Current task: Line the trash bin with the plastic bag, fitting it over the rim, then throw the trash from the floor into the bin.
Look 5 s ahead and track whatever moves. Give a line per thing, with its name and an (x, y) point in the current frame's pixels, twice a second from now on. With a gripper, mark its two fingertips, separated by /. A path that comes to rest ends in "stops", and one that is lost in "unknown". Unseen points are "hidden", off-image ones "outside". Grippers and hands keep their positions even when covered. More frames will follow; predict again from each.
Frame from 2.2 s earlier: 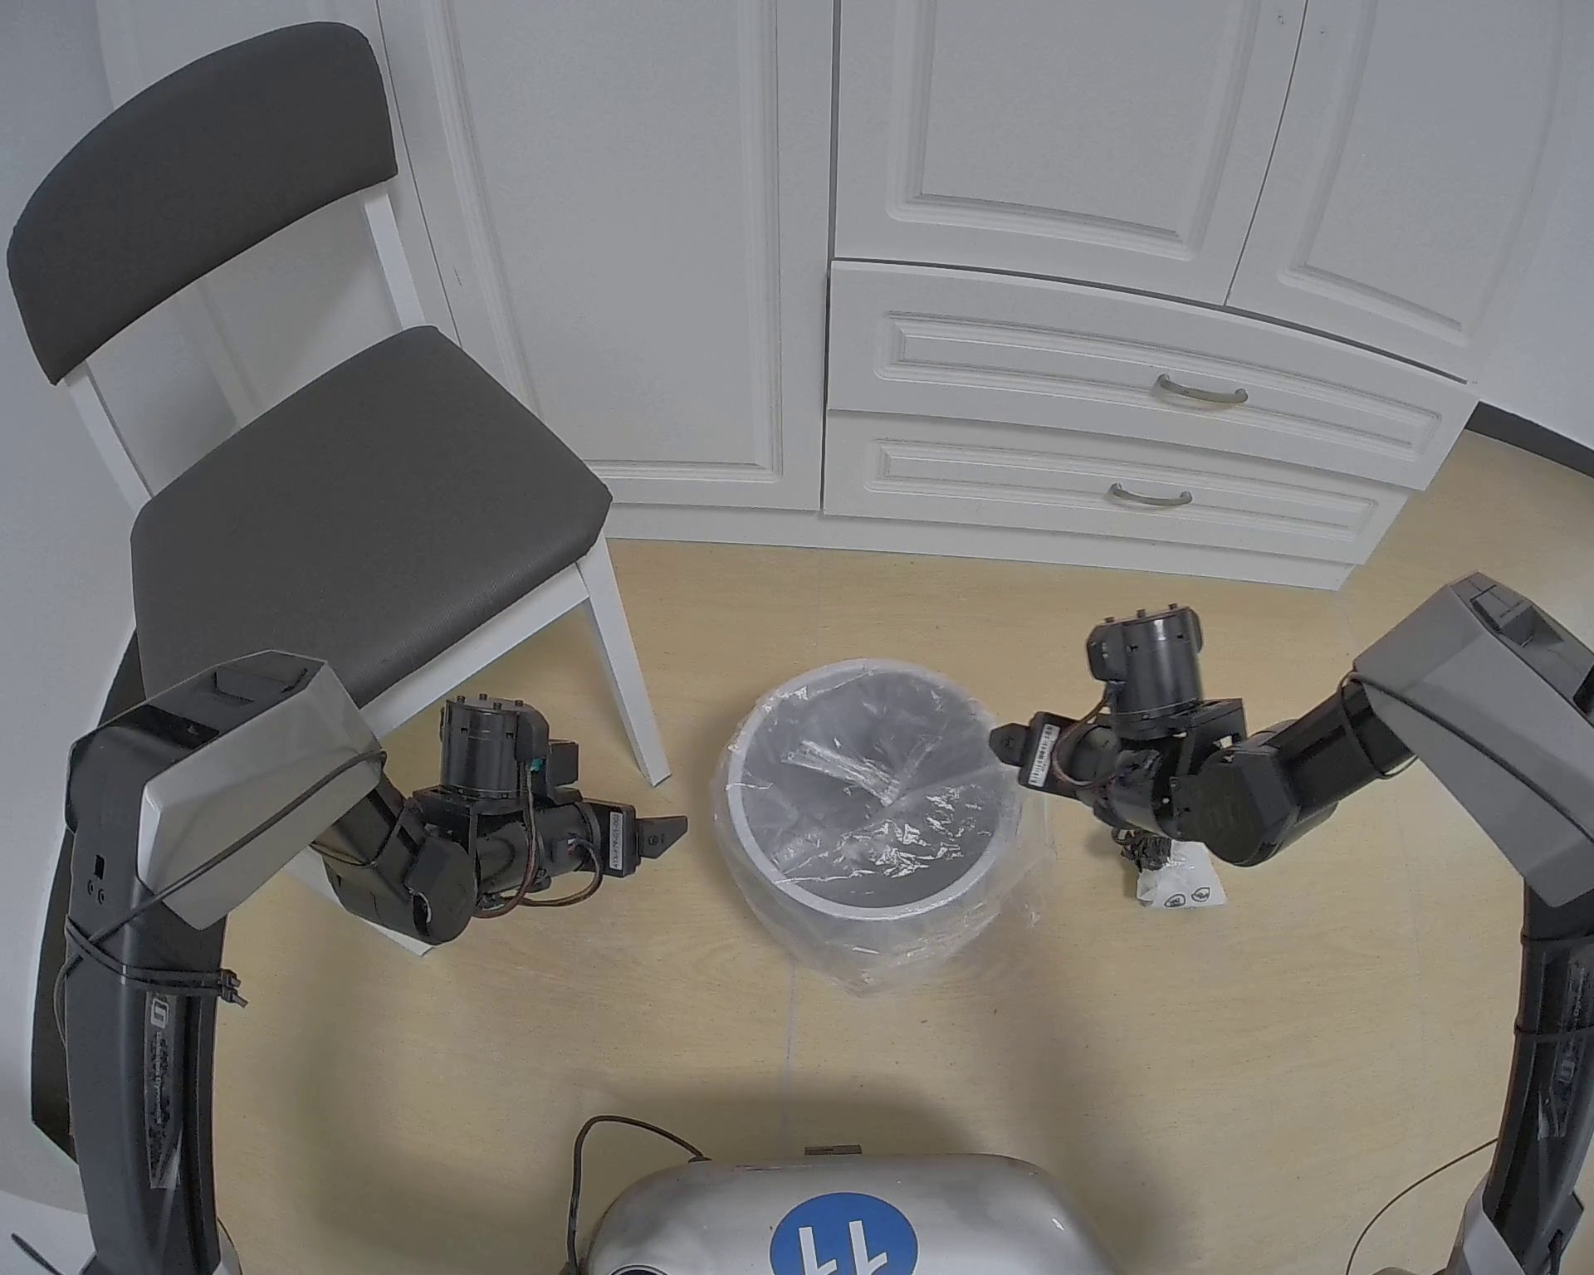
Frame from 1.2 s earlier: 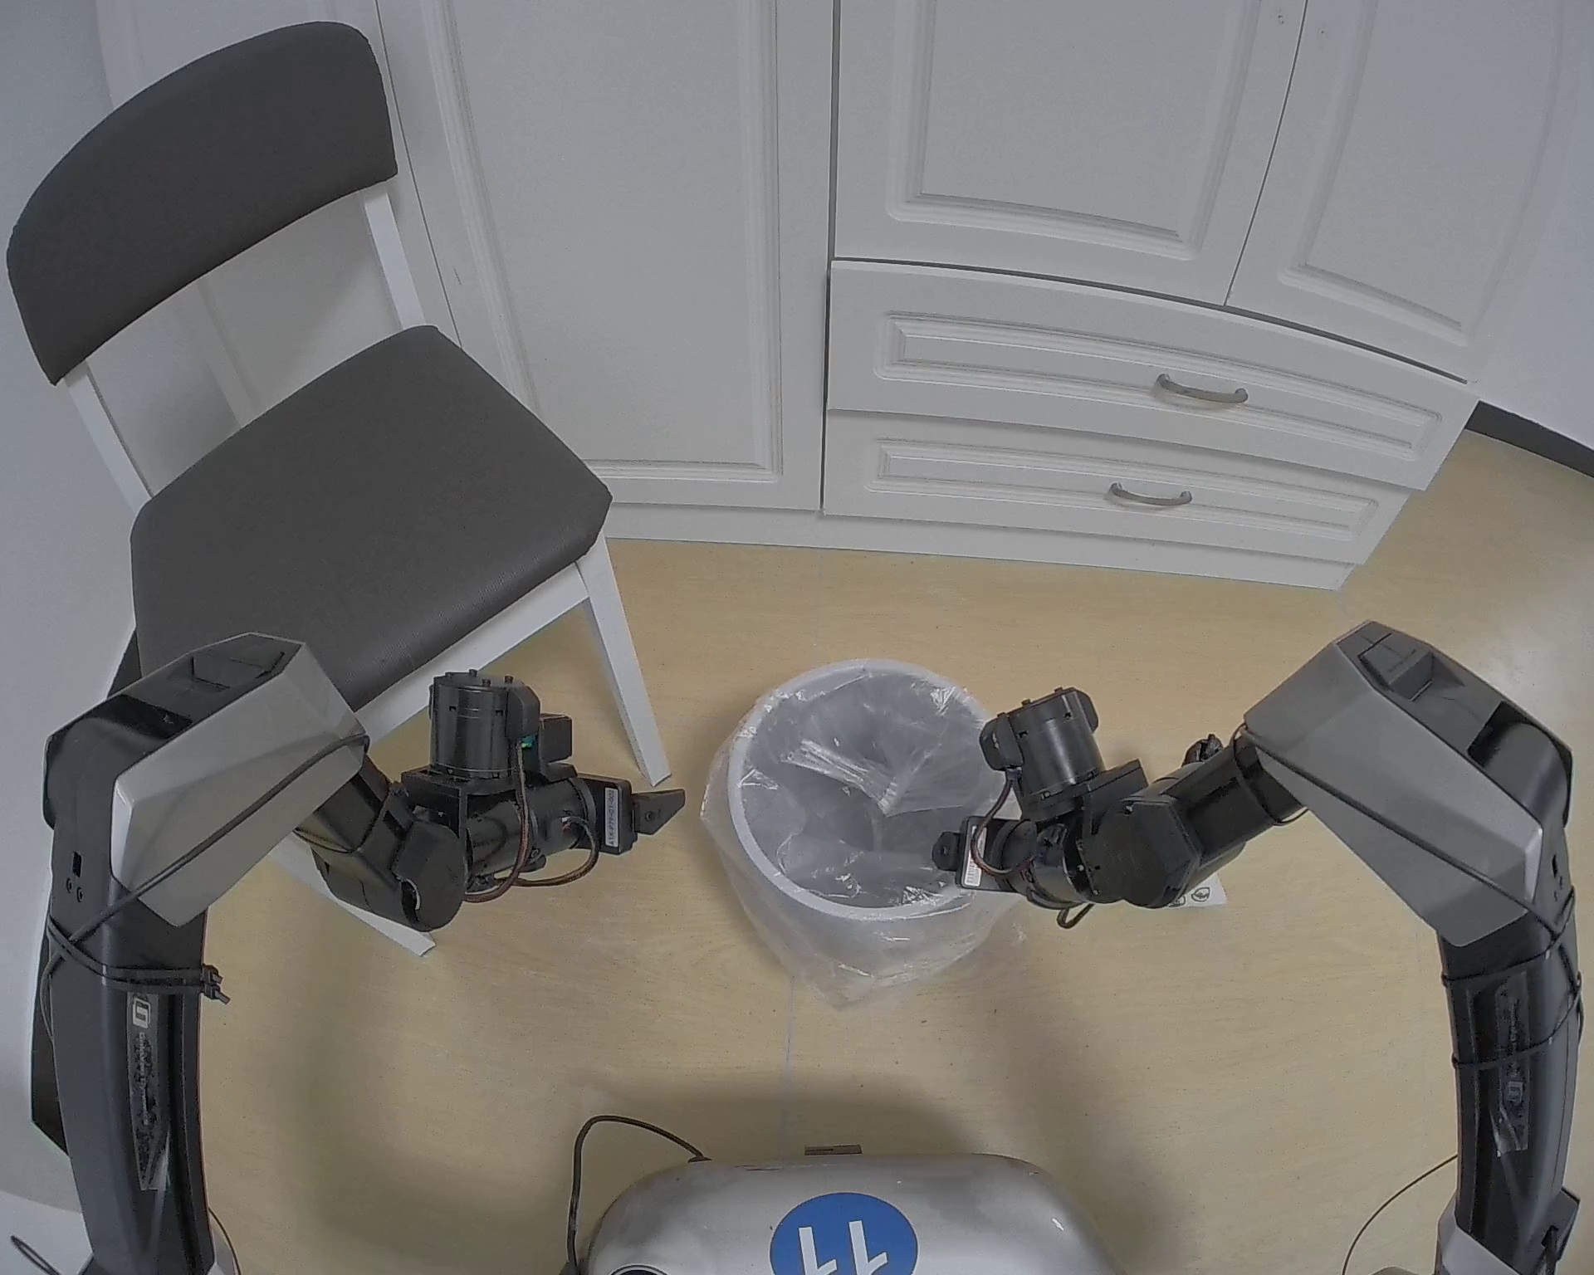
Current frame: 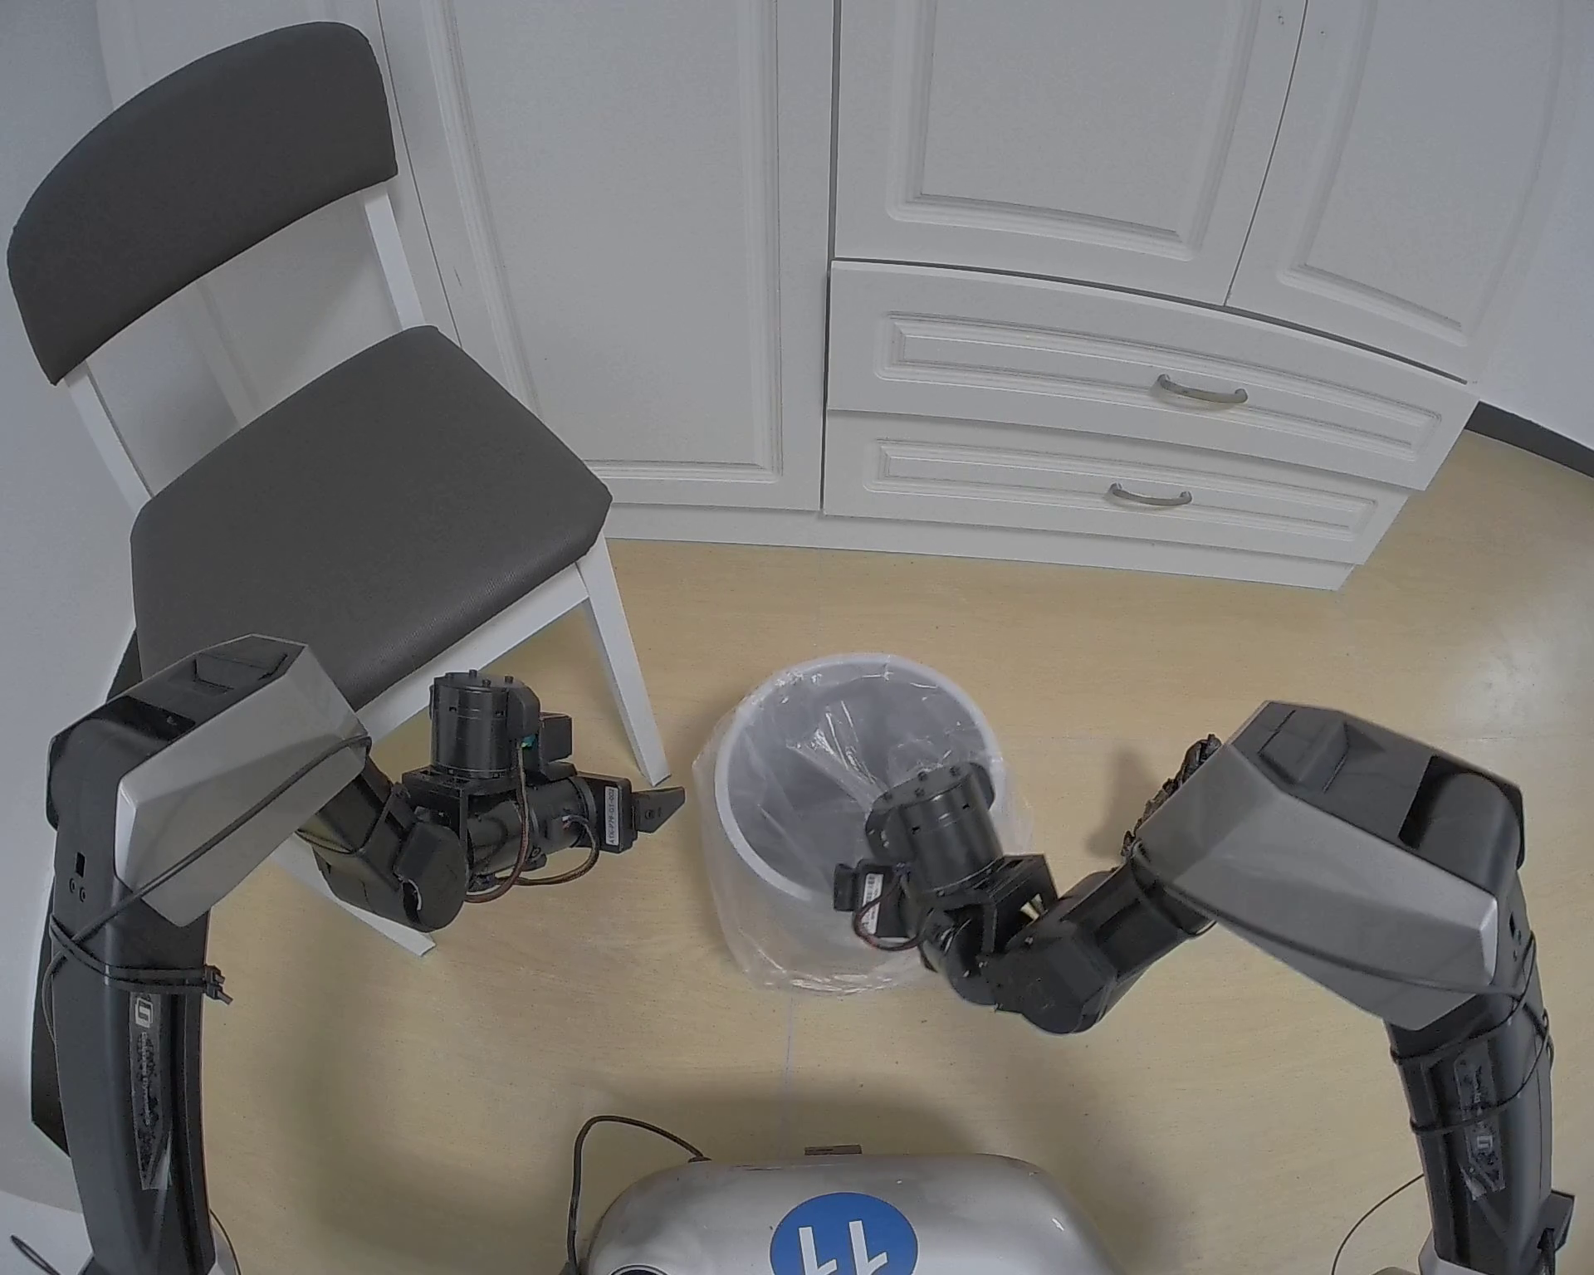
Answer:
robot's left gripper: (581, 777)/(679, 791) (604, 770)/(705, 787) (654, 792)/(762, 816) (618, 787)/(723, 816) (609, 781)/(715, 807) (624, 761)/(732, 779) (582, 771)/(688, 788) (569, 786)/(670, 803) (601, 783)/(700, 790) (607, 788)/(704, 787) (567, 845)/(667, 874)
robot's right gripper: (848, 868)/(966, 871) (807, 897)/(925, 899) (803, 905)/(920, 907) (827, 882)/(942, 887) (877, 823)/(990, 834) (919, 770)/(1030, 788) (988, 715)/(1095, 737) (1033, 703)/(1133, 729) (1043, 685)/(1140, 714) (1054, 677)/(1149, 707) (1058, 691)/(1161, 706)

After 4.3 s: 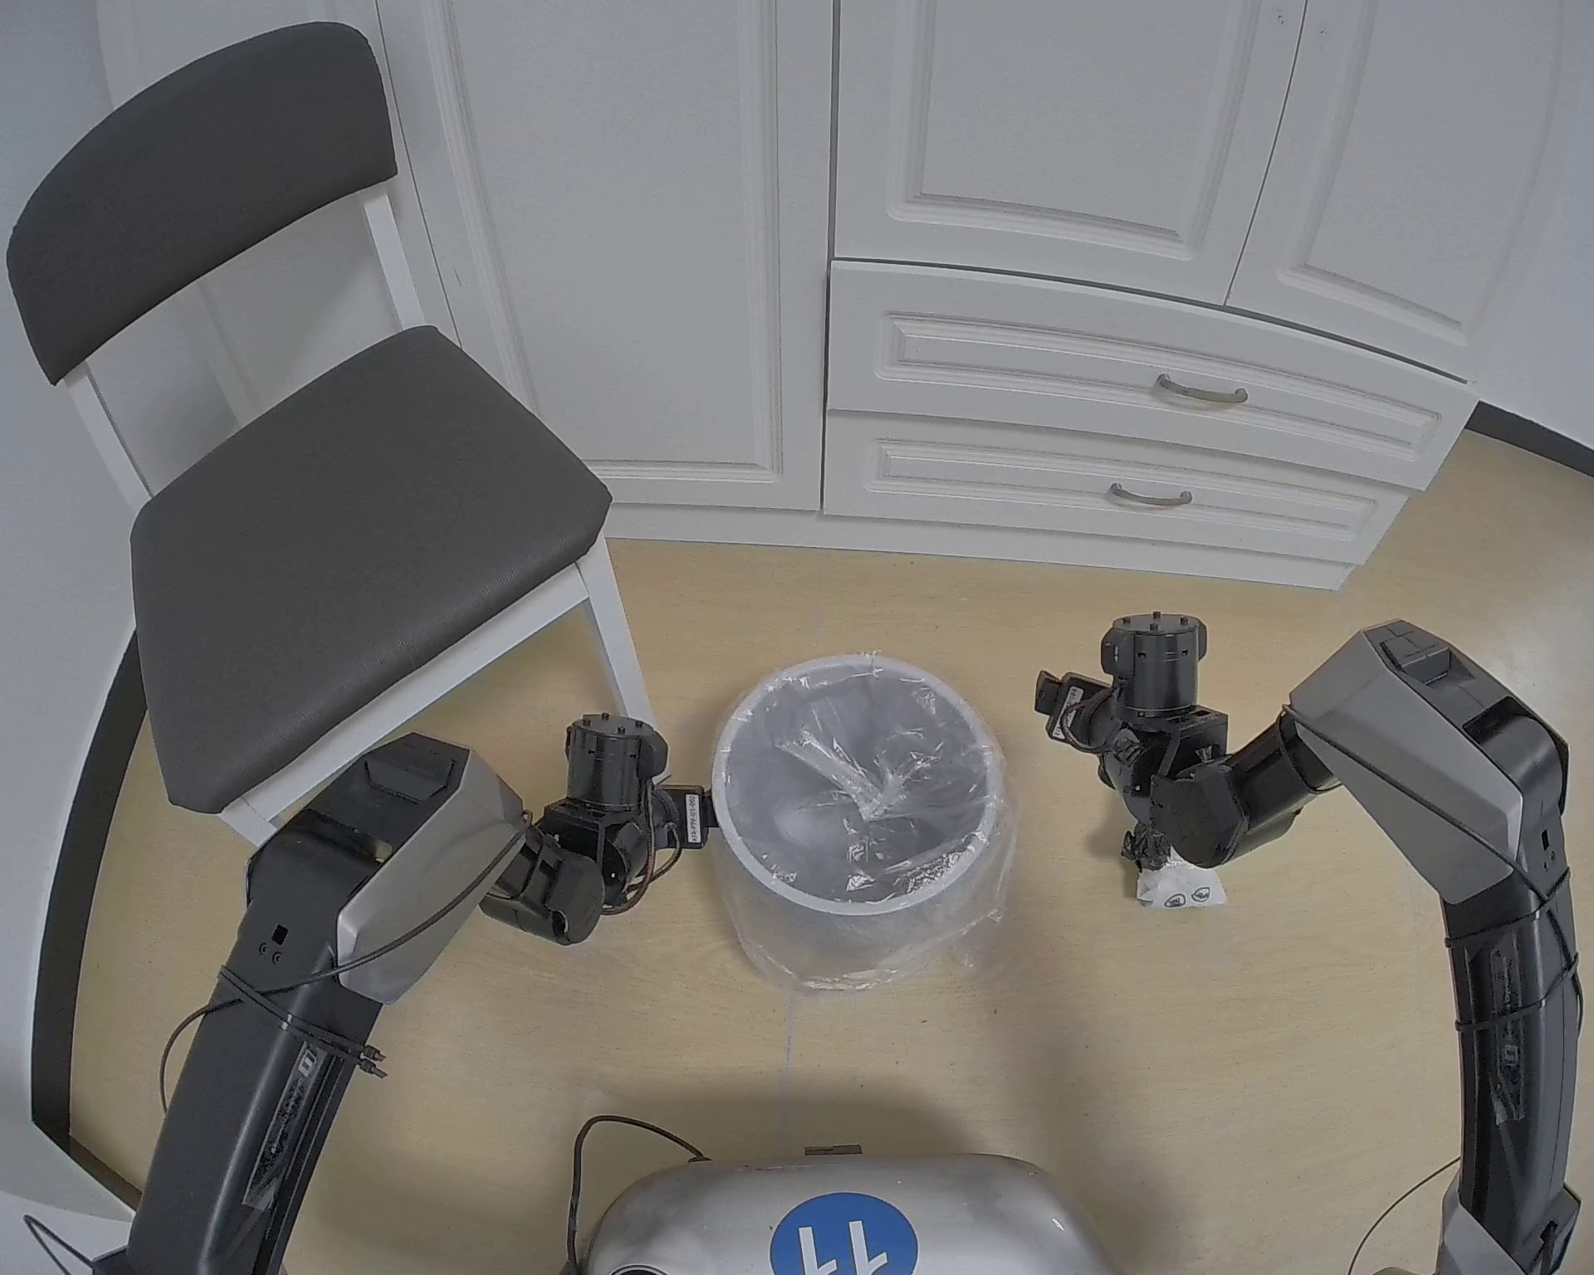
robot's left gripper: (617, 786)/(715, 787) (585, 823)/(685, 832) (557, 825)/(658, 873) (555, 709)/(677, 777) (572, 720)/(711, 792) (520, 702)/(679, 775) (431, 610)/(600, 667) (373, 576)/(538, 626) (363, 581)/(527, 634) (377, 586)/(541, 642) (394, 602)/(558, 660)
robot's right gripper: (1050, 678)/(1145, 708) (1055, 679)/(1154, 704) (1071, 726)/(1185, 717) (1174, 741)/(1298, 694) (1263, 660)/(1384, 631) (1336, 617)/(1451, 611) (1240, 688)/(1335, 707) (1201, 793)/(1279, 817) (1185, 781)/(1252, 812) (1158, 798)/(1223, 829) (1179, 815)/(1201, 826)

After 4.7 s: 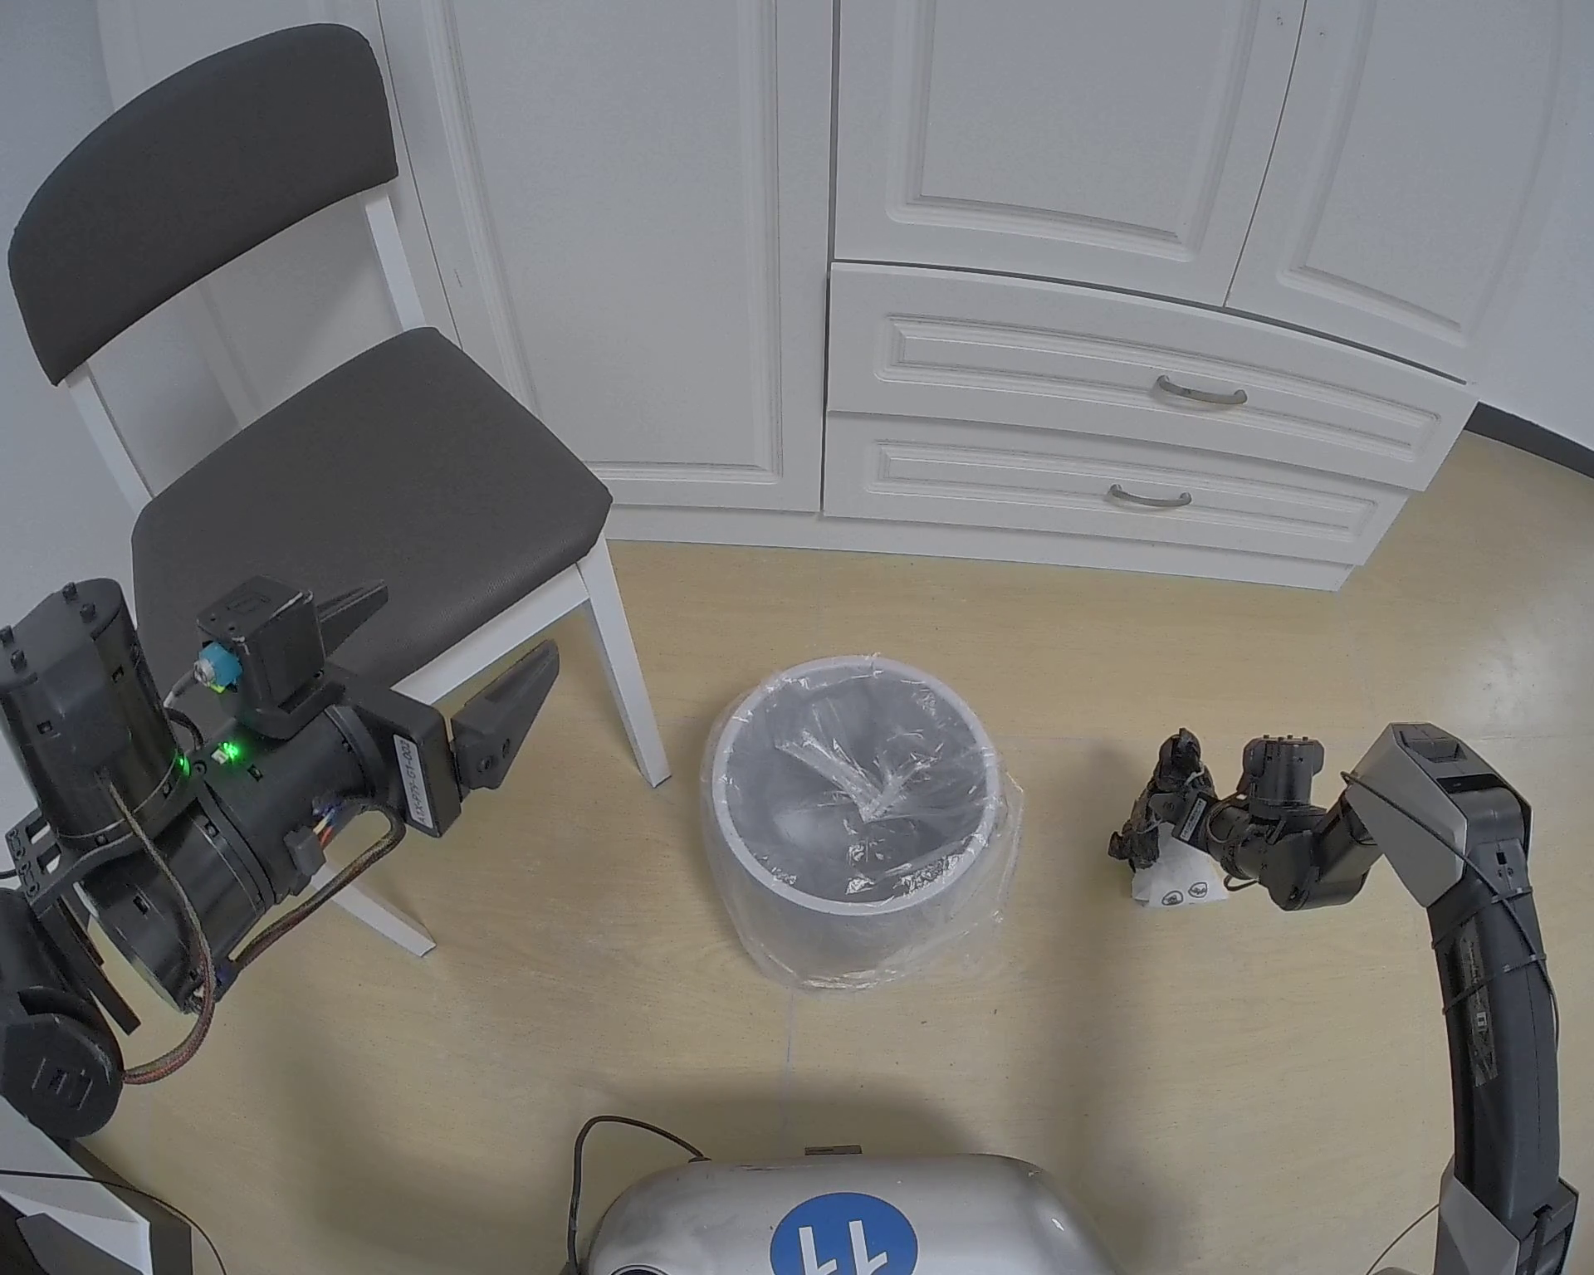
crumpled black bag with white label: (1171, 822) (1195, 827) (1220, 832) (1263, 769) (1215, 755) (1029, 697) (849, 610) (832, 672) (863, 720) (867, 731) (859, 717)
robot's left gripper: (383, 593)/(547, 650) (394, 596)/(559, 657) (340, 562)/(511, 629) (244, 533)/(416, 609) (154, 521)/(318, 594) (82, 493)/(242, 553) (44, 469)/(197, 513) (13, 459)/(158, 489) outside/(114, 443) outside/(101, 413) (5, 367)/(127, 359)
robot's right gripper: (1158, 803)/(1223, 834) (1189, 818)/(1193, 820) (1226, 828)/(1231, 828) (1284, 758)/(1289, 756) (1224, 750)/(1231, 745) (1024, 699)/(1032, 696) (858, 606)/(865, 606) (842, 667)/(848, 668) (882, 725)/(888, 726) (875, 724)/(881, 725) (873, 713)/(879, 714)

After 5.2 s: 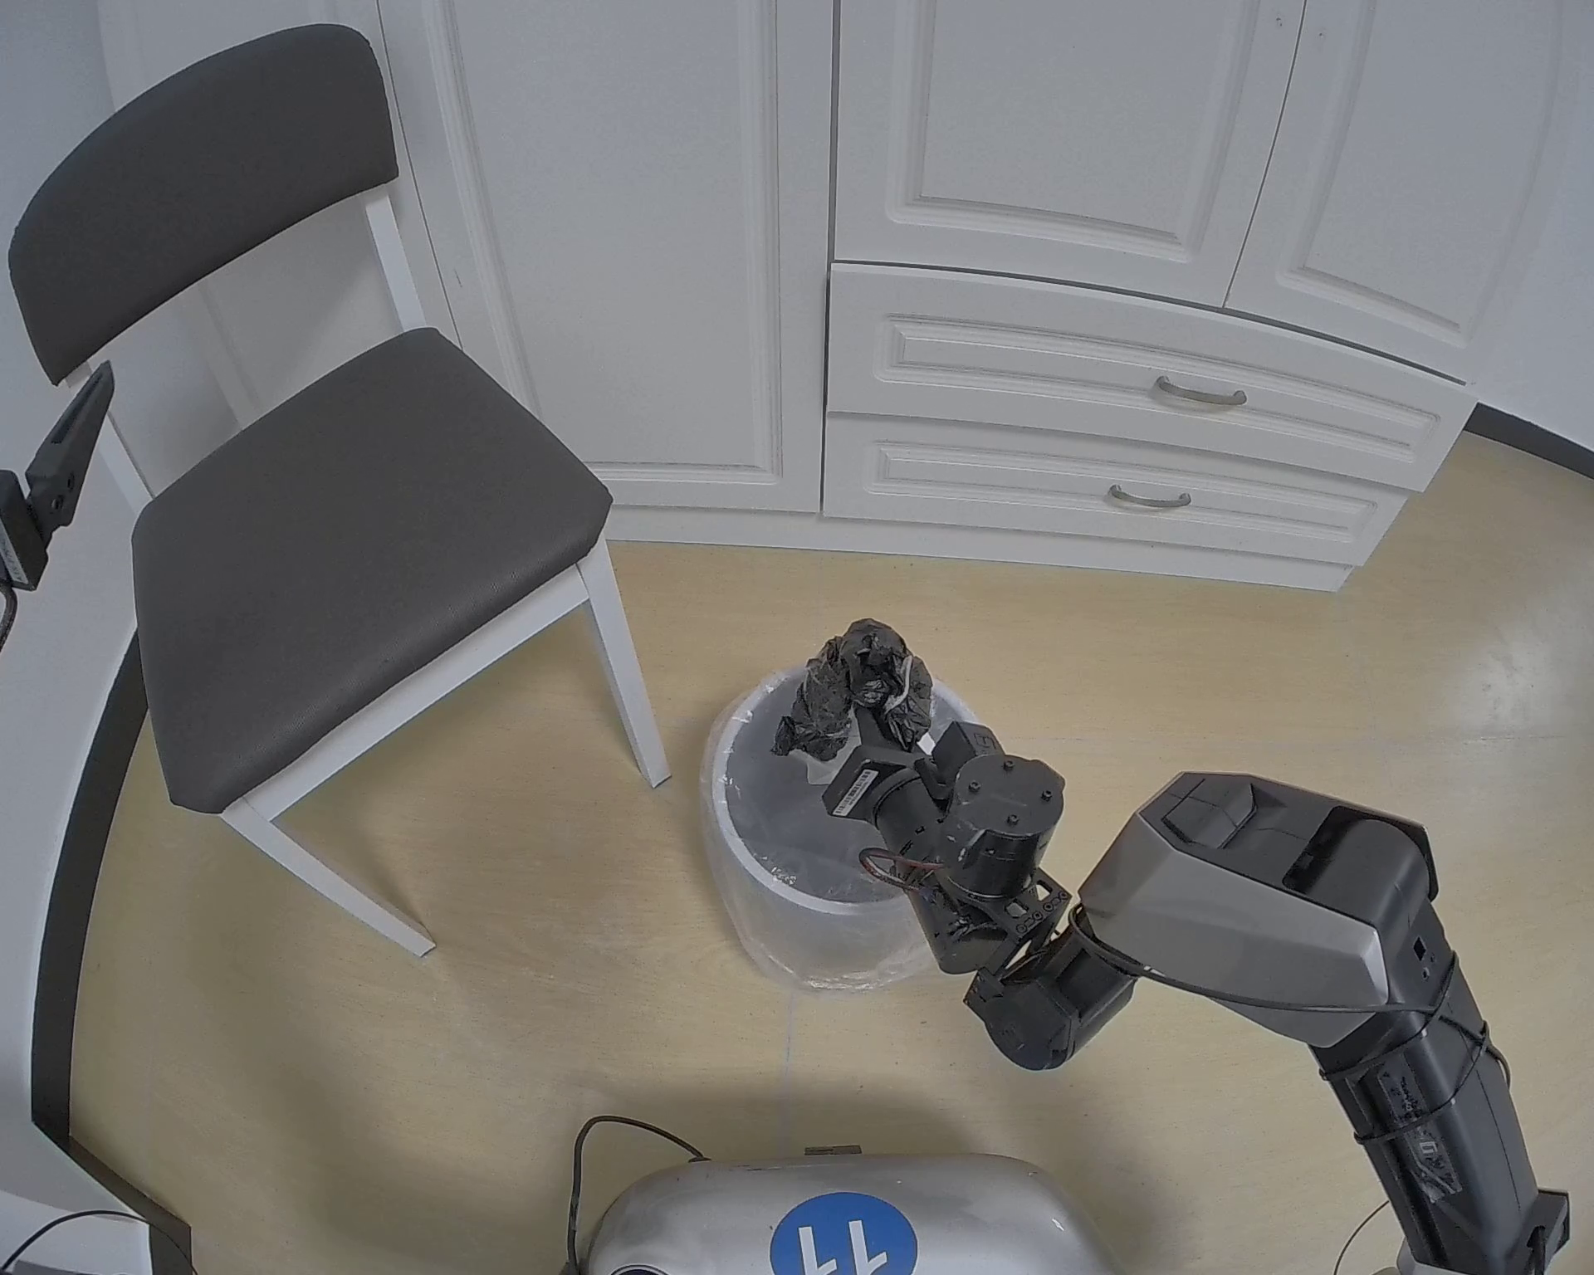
crumpled black bag with white label: (857, 710) (846, 725) (837, 742) (833, 753) (831, 754) (828, 760) (827, 769) stops
robot's left gripper: outside/(98, 372) outside/(36, 356) outside/(97, 386) (31, 416)/(151, 428) (37, 420)/(157, 434) (37, 421)/(157, 435) (38, 424)/(159, 439) (48, 426)/(170, 443) (58, 430)/(181, 450) (66, 430)/(191, 456) (157, 460)/(293, 509)
robot's right gripper: (867, 708)/(873, 709) (855, 727)/(861, 728) (844, 743)/(849, 744) (841, 757)/(847, 759) (851, 768)/(857, 769) (811, 730)/(910, 752) (793, 719)/(899, 736) (791, 747)/(910, 731) (860, 740)/(972, 727) (897, 703)/(1013, 692) (965, 707)/(1086, 678)

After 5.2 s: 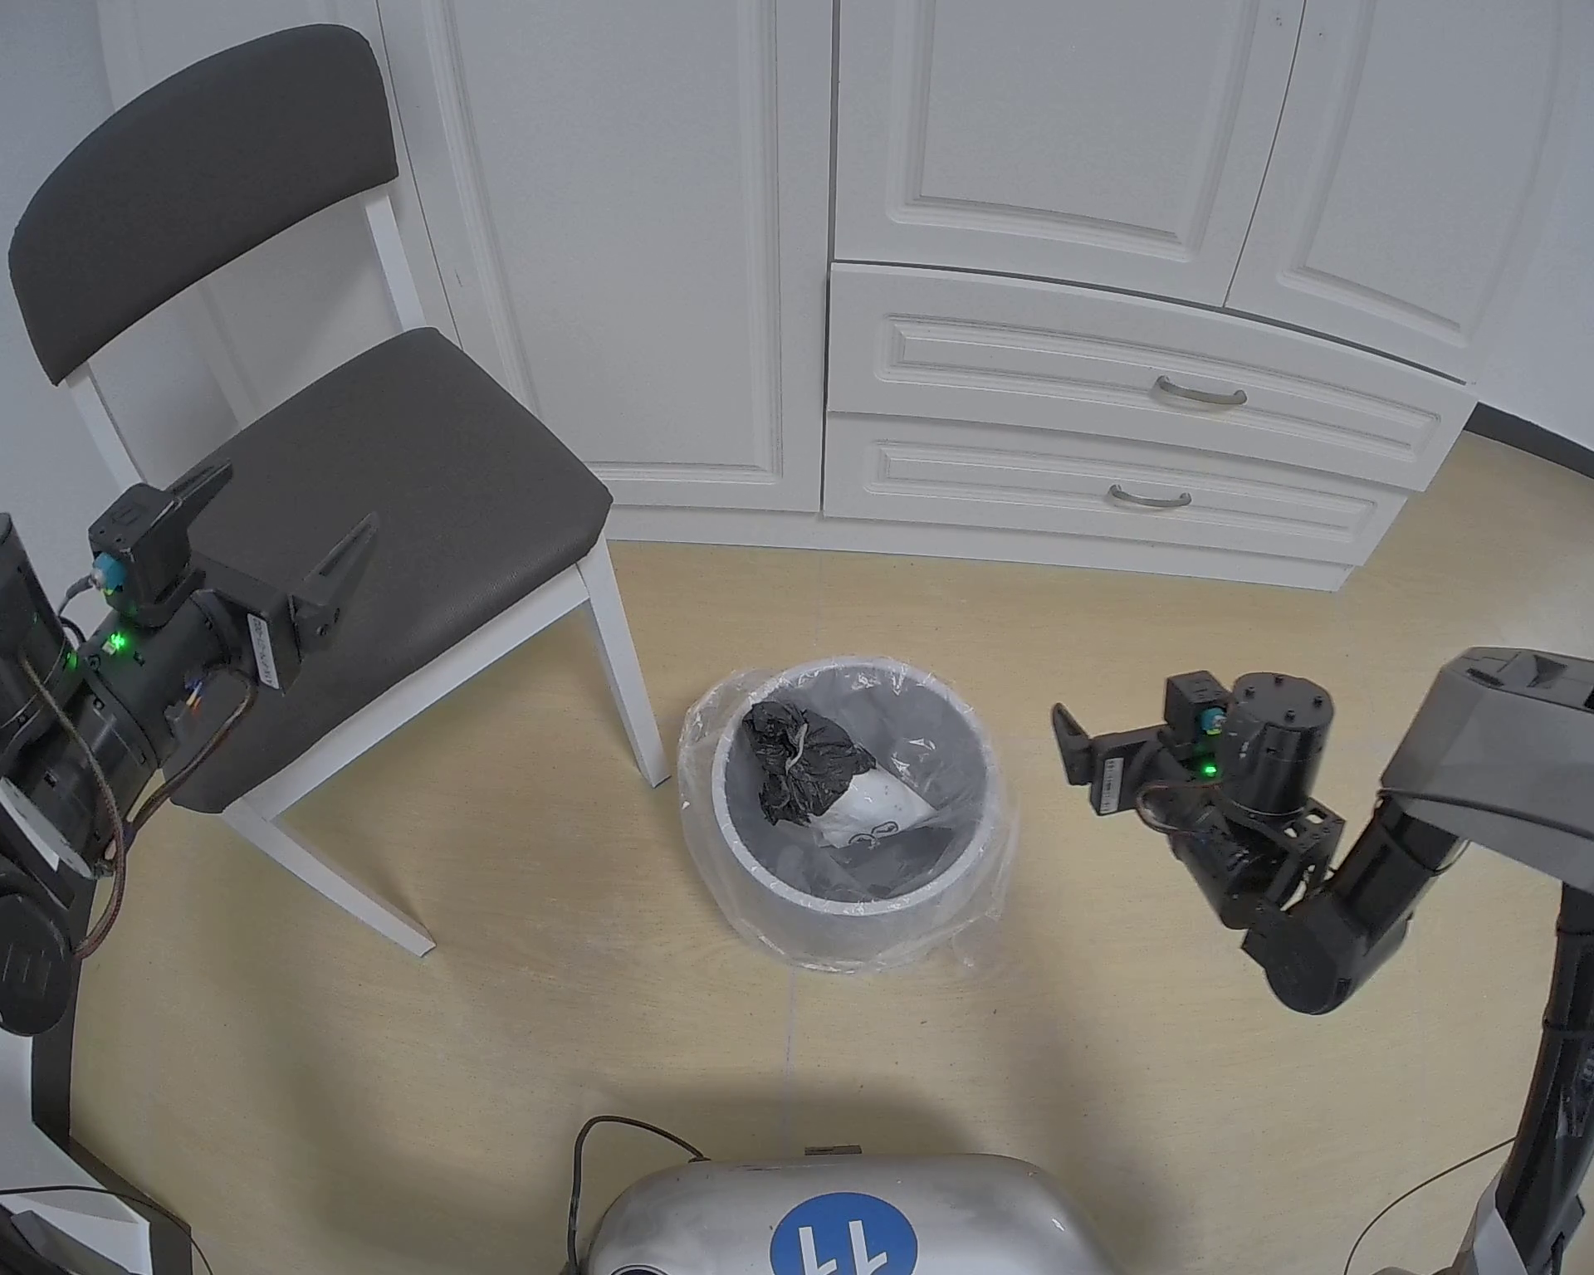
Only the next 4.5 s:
robot's left gripper: (227, 471)/(366, 521) (204, 516)/(326, 508) (96, 578)/(204, 560) outside/(64, 659) outside outside outside/(102, 1062) (46, 1051)/(162, 1108) (76, 1070)/(193, 1135) (76, 1070)/(193, 1134)
robot's right gripper: (1059, 710)/(1176, 687) (1245, 732)/(1357, 724) (1428, 843)/(1526, 826) (1592, 909)/outside outside outside outside outside (1521, 1047)/outside (1472, 1099)/(1562, 1035)

